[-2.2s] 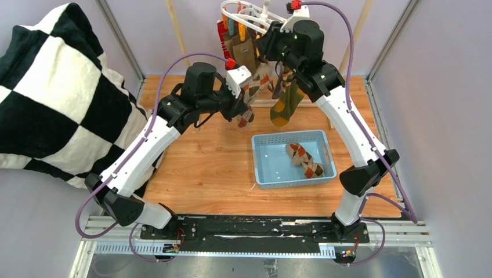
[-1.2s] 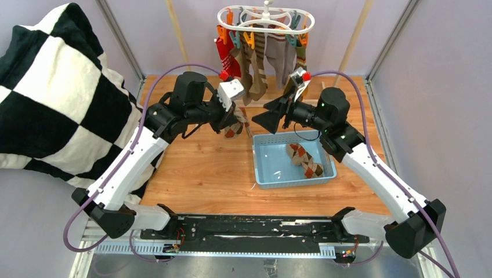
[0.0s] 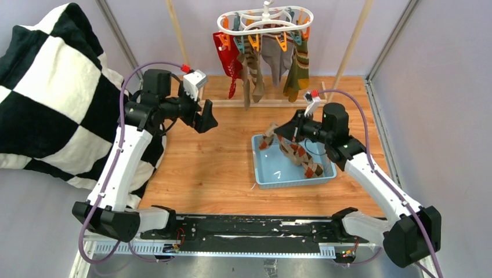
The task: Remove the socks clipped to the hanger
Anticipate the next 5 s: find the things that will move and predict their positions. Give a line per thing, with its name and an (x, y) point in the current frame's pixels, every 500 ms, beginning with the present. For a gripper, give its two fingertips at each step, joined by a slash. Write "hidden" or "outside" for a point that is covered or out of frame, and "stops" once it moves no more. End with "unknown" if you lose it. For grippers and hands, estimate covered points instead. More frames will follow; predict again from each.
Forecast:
argyle sock: (281, 144) (292, 150) (302, 157) (309, 162) stops
tan sock: (255, 74) (253, 73) (250, 73) (248, 71) (247, 69) (245, 67) (242, 64) (240, 67) (235, 80) (244, 89) (247, 91)
tan sock: (245, 79) (241, 76) (238, 74) (235, 71) (234, 68) (233, 66) (232, 62) (232, 61) (231, 62) (238, 75) (243, 75)
red sock with bear and snowflakes: (232, 70) (230, 67) (227, 63) (225, 60) (225, 57) (225, 53) (225, 49) (227, 46) (226, 49) (224, 76) (233, 70)
robot's left gripper: (202, 109)/(218, 123) (199, 114)/(216, 127) (196, 113)/(213, 125) (192, 111)/(211, 123) (189, 110)/(207, 120) (189, 111)/(207, 119) (187, 110)/(205, 119) (186, 112)/(205, 121) (194, 110)/(210, 118) (210, 106)/(223, 117) (227, 105)/(237, 116)
robot's right gripper: (276, 130)/(276, 130) (313, 146)/(316, 147) (313, 142)/(325, 145) (311, 144)/(311, 144) (306, 151)/(309, 152) (250, 93)/(270, 90) (234, 77)/(251, 72) (241, 68)/(241, 68) (235, 82)/(235, 82) (240, 94)/(240, 94) (243, 95)/(243, 95)

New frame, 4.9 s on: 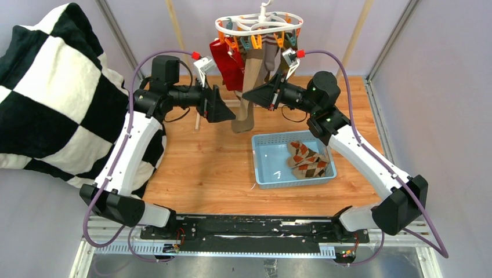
tan sock: (248, 91) (243, 92) (245, 93) (246, 94) (245, 96) (245, 96) (247, 96) (245, 101) (233, 135) (235, 133) (228, 142)
tan sock: (244, 75) (238, 77) (242, 77) hidden hidden (239, 75) hidden hidden (254, 77) (243, 82) (252, 79)
red sock with bear and snowflakes: (234, 69) (230, 74) (234, 73) (234, 75) (234, 73) (233, 72) (234, 77) (235, 74) (235, 77) (233, 76) (239, 80)
robot's left gripper: (225, 105)/(235, 116) (235, 114)/(243, 125) (239, 117)/(239, 117) (239, 117)/(239, 117) (240, 118)/(240, 118) (240, 119)/(240, 119) (240, 119)/(240, 119) (240, 119)/(240, 120) (238, 122)/(238, 122) (236, 125)/(236, 125) (233, 131)/(233, 131)
robot's right gripper: (243, 95)/(243, 95) (241, 98)/(241, 98) (241, 101)/(243, 100) (252, 69)/(262, 67) (250, 56)/(259, 55) (246, 49)/(256, 49) (246, 42)/(257, 42) (250, 39)/(254, 40) (249, 39)/(253, 39) (250, 73)/(265, 72) (243, 125)/(249, 112)

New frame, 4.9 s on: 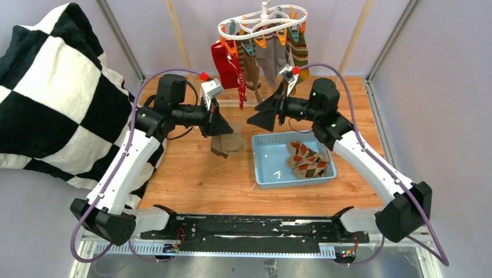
tan sock: (228, 142) (230, 142) (233, 141) (253, 140) (289, 149) (294, 148) stops
tan sock: (252, 78) (252, 80) (251, 82) (248, 84) (246, 82) (244, 83) (243, 82) (241, 81) (241, 80) (241, 79) (241, 88)
red sock with bear and snowflakes: (239, 80) (238, 80) (237, 79) (235, 78) (233, 77) (231, 76) (230, 74) (229, 73) stops
robot's left gripper: (233, 130)/(233, 130) (230, 139)/(230, 139) (228, 140)/(228, 140) (215, 128)/(224, 148) (211, 129)/(223, 148) (197, 120)/(211, 133) (196, 120)/(210, 132) (196, 120)/(210, 131) (196, 120)/(210, 130) (195, 120)/(209, 131) (200, 119)/(212, 129)
robot's right gripper: (247, 120)/(254, 108) (233, 131)/(237, 118) (230, 130)/(230, 129) (261, 121)/(261, 121) (302, 142)/(303, 142) (307, 136)/(309, 136) (304, 149)/(304, 149) (280, 116)/(295, 116) (237, 95)/(251, 90) (239, 81)/(239, 81) (236, 96)/(236, 96)

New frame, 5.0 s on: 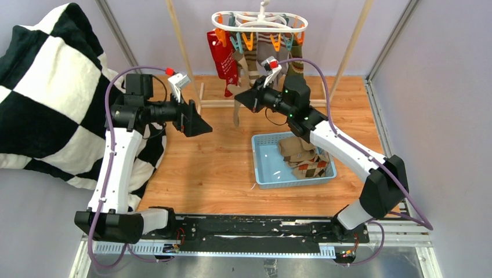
tan sock: (241, 89) (234, 100) (233, 103) (234, 103) (235, 99) (237, 101) (238, 102) (238, 99) (240, 108) (230, 135) (232, 136)
red sock with bear and snowflakes: (229, 71) (234, 74) (233, 74) (232, 74) (233, 73) (233, 74) (233, 75) (231, 73) (233, 74) (240, 84) (238, 77)
robot's left gripper: (201, 117)/(212, 128) (209, 107)/(218, 118) (214, 104)/(220, 117) (222, 105)/(224, 110) (222, 110)/(222, 110) (228, 119)/(228, 119) (228, 117)/(228, 117) (228, 117)/(228, 117) (227, 117)/(227, 118) (226, 122)/(226, 122) (228, 124)/(228, 124)
robot's right gripper: (235, 97)/(235, 97) (227, 108)/(227, 108) (227, 113)/(227, 113) (229, 114)/(229, 114) (233, 109)/(239, 103) (241, 69)/(256, 64) (240, 54)/(253, 51) (239, 46)/(244, 46) (240, 46)/(241, 46) (241, 61)/(248, 61) (243, 113)/(247, 103)

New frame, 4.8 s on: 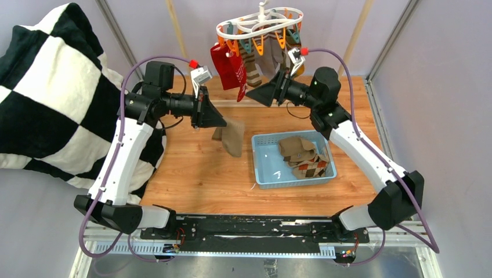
tan sock: (231, 136) (235, 136) (239, 140) (279, 155) (281, 158) stops
red sock with bear and snowflakes: (239, 76) (235, 78) (229, 77) (232, 74) (230, 71) (229, 69) (229, 67) (226, 65) (226, 66) (230, 79) (233, 90)
robot's left gripper: (227, 123)/(227, 123) (229, 125)/(229, 125) (223, 117)/(230, 134) (207, 118)/(219, 131) (197, 116)/(212, 125) (191, 114)/(207, 121) (178, 112)/(195, 115) (176, 115)/(193, 117) (174, 118)/(192, 122) (183, 118)/(197, 123) (205, 106)/(213, 116)
robot's right gripper: (246, 94)/(254, 90) (233, 133)/(235, 119) (241, 131)/(241, 131) (279, 146)/(280, 146) (289, 142)/(295, 143) (286, 161)/(294, 162) (243, 97)/(262, 92) (211, 73)/(232, 65) (216, 61)/(217, 61) (217, 68)/(217, 68) (221, 93)/(221, 93)

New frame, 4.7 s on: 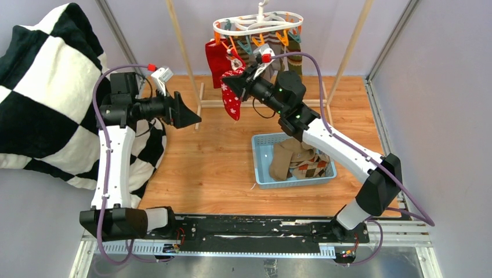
red sock with bear and snowflakes: (232, 88) (233, 91) (234, 94) (236, 92) (237, 95) (238, 95) (238, 95) (237, 96) (235, 107) (230, 129) (229, 132)
robot's left gripper: (190, 111)/(201, 118) (212, 101)/(218, 111) (224, 100)/(228, 111) (230, 107)/(230, 107) (233, 111)/(233, 111) (235, 112)/(235, 112) (234, 111)/(234, 111) (234, 111)/(234, 111) (231, 121)/(231, 121) (228, 125)/(228, 125) (227, 128)/(227, 128)
robot's right gripper: (222, 78)/(222, 78) (221, 98)/(221, 98) (223, 96)/(223, 96) (225, 99)/(231, 97) (232, 68)/(248, 66) (229, 58)/(243, 56) (233, 48)/(245, 47) (236, 44)/(239, 44) (239, 42)/(241, 42) (239, 73)/(254, 69) (241, 120)/(247, 106)

